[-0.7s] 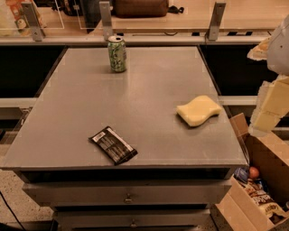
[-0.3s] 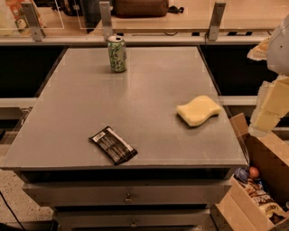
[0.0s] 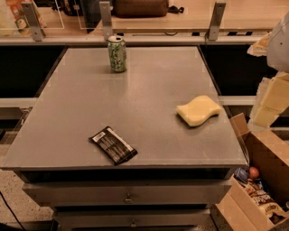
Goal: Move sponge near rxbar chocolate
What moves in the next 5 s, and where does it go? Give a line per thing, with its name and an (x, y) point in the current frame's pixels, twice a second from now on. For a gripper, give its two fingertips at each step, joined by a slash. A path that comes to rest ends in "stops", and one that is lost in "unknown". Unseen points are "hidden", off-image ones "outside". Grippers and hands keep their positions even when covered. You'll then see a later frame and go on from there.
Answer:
yellow sponge: (199, 111) (199, 111) (199, 111) (199, 111) (199, 111) (199, 111) (197, 108) (190, 106) (175, 106) (159, 107) (146, 112)
robot gripper: (254, 129)/(249, 52) (245, 124)/(233, 53) (238, 124)/(218, 60) (231, 125)/(206, 69) (224, 125)/(198, 76) (215, 126)/(195, 89) (209, 120)/(196, 95) (202, 114)/(193, 96) (190, 112)/(179, 94) (176, 113)/(163, 94) (162, 117)/(149, 99)

